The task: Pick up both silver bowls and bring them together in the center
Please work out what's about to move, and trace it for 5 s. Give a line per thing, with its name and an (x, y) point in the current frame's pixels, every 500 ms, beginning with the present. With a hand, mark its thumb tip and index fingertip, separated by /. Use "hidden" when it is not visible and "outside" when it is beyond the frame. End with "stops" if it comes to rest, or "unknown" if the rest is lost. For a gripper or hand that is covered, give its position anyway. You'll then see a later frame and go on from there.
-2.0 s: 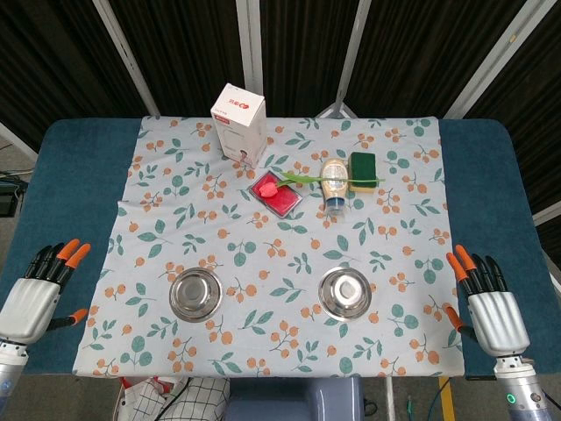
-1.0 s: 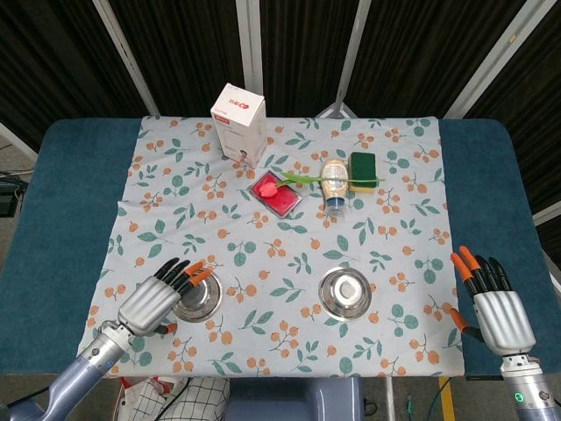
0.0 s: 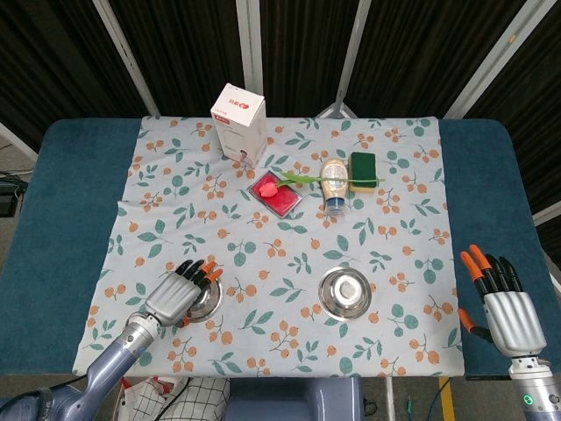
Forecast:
silver bowl: (195, 295) (196, 295) (199, 292) (195, 273) (174, 249) (170, 248) (171, 246) (174, 246) (181, 247) (191, 252) (213, 259)
silver bowl: (345, 293) (345, 293) (345, 293) (345, 293) (345, 293) (345, 293) (345, 293) (345, 296) (345, 295) (345, 286) (349, 261)
left robot hand: (188, 321)/(222, 271) (189, 319)/(218, 271) (192, 314)/(218, 271) (188, 299)/(212, 248) (170, 278)/(189, 224) (167, 276)/(185, 224) (167, 275)/(185, 222) (170, 273)/(188, 221) (176, 275)/(194, 223) (188, 280)/(206, 227) (212, 290)/(224, 233)
right robot hand: (459, 310)/(462, 253) (459, 310)/(461, 253) (452, 310)/(452, 254) (415, 318)/(403, 265) (365, 328)/(339, 280) (349, 322)/(321, 277) (351, 322)/(322, 278) (350, 320)/(323, 277) (351, 319)/(324, 276) (349, 312)/(329, 262) (345, 285)/(341, 232)

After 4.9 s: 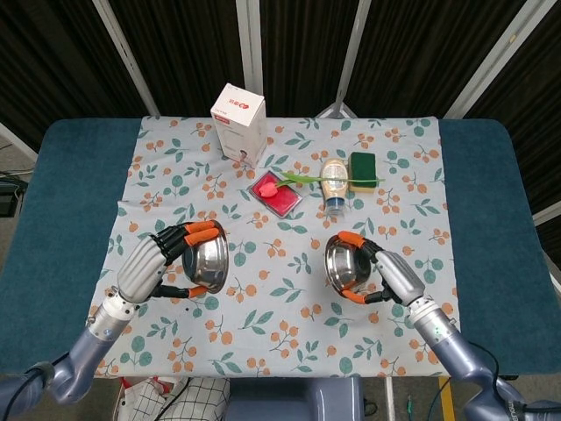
silver bowl: (207, 258) (236, 265) (264, 274) (285, 277) (289, 278) (279, 278) (286, 278) (293, 281) (275, 278) (246, 276) (216, 284)
silver bowl: (347, 264) (349, 253) (324, 266) (311, 274) (311, 271) (320, 265) (311, 274) (315, 273) (329, 264) (339, 261) (338, 283)
left robot hand: (207, 289)/(218, 232) (234, 296)/(247, 241) (259, 303)/(279, 252) (279, 306)/(301, 255) (282, 309)/(307, 258) (271, 308)/(296, 258) (278, 306)/(306, 258) (285, 310)/(313, 262) (268, 307)/(295, 258) (237, 303)/(266, 256) (207, 307)/(237, 265)
right robot hand: (343, 292)/(338, 235) (348, 264)/(346, 226) (329, 275)/(331, 242) (314, 289)/(313, 252) (313, 283)/(309, 246) (322, 275)/(320, 240) (313, 286)/(309, 246) (316, 287)/(314, 249) (327, 280)/(323, 236) (337, 289)/(327, 233) (345, 307)/(317, 270)

